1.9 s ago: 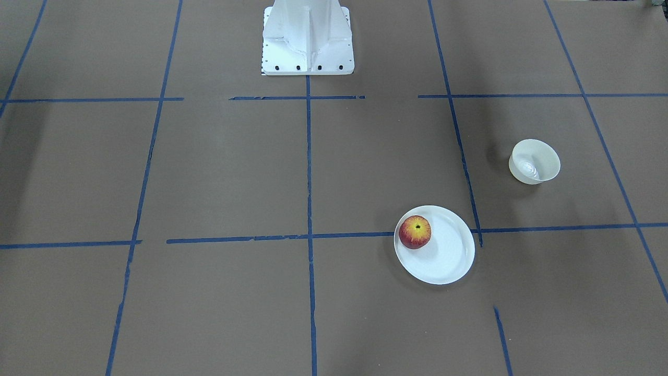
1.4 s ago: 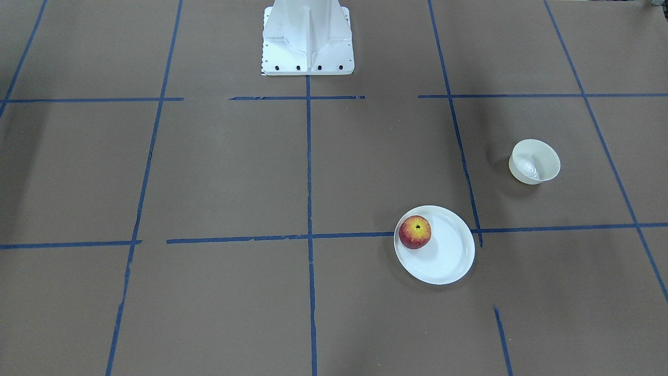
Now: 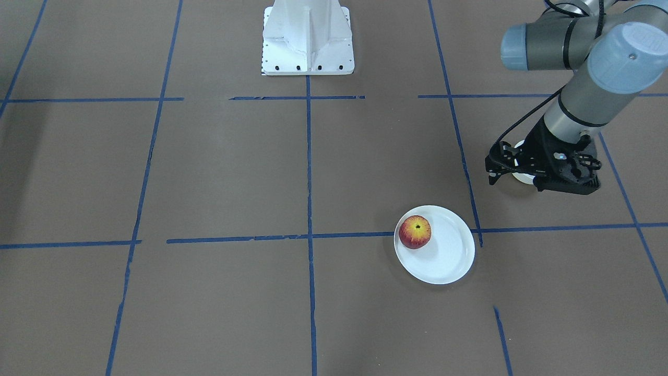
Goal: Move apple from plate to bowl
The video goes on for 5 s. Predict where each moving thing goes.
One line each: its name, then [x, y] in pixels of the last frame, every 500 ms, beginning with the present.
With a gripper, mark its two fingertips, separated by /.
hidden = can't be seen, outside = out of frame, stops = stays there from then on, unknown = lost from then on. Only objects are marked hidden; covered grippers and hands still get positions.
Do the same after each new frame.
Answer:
red apple: [415, 232] [415, 232] [415, 232] [415, 232] [416, 232] [416, 233] [418, 232] [444, 216] [470, 200] [510, 172] [534, 158]
robot's left gripper: [536, 189]/[491, 183] [480, 201]/[439, 197] [447, 221]/[409, 222] [436, 227]/[398, 228] [434, 231]/[397, 232] [435, 236]/[398, 238] [428, 238]/[400, 239] [436, 236]/[407, 237] [479, 208]/[447, 207] [524, 173]/[495, 171] [546, 162]/[519, 160]

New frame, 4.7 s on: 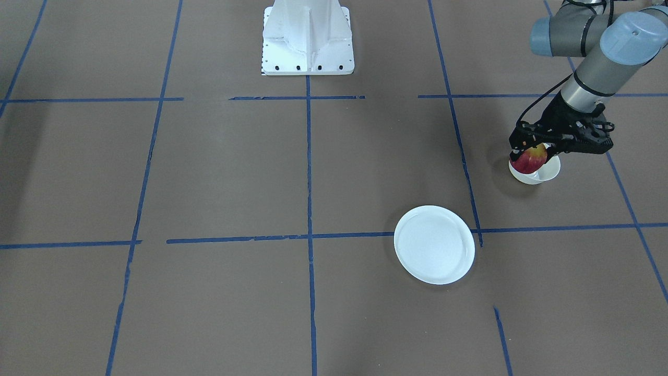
red apple: [530, 158] [537, 159] [544, 159] [547, 159] [544, 159] [537, 159] stops
robot's left gripper: [538, 164]/[511, 162] [549, 164]/[523, 163] [553, 167]/[528, 167] [557, 165]/[531, 164] [554, 163]/[529, 162] [551, 158]/[519, 156] [553, 156]/[518, 152] [609, 170]/[568, 162] outside/[647, 161] outside outside

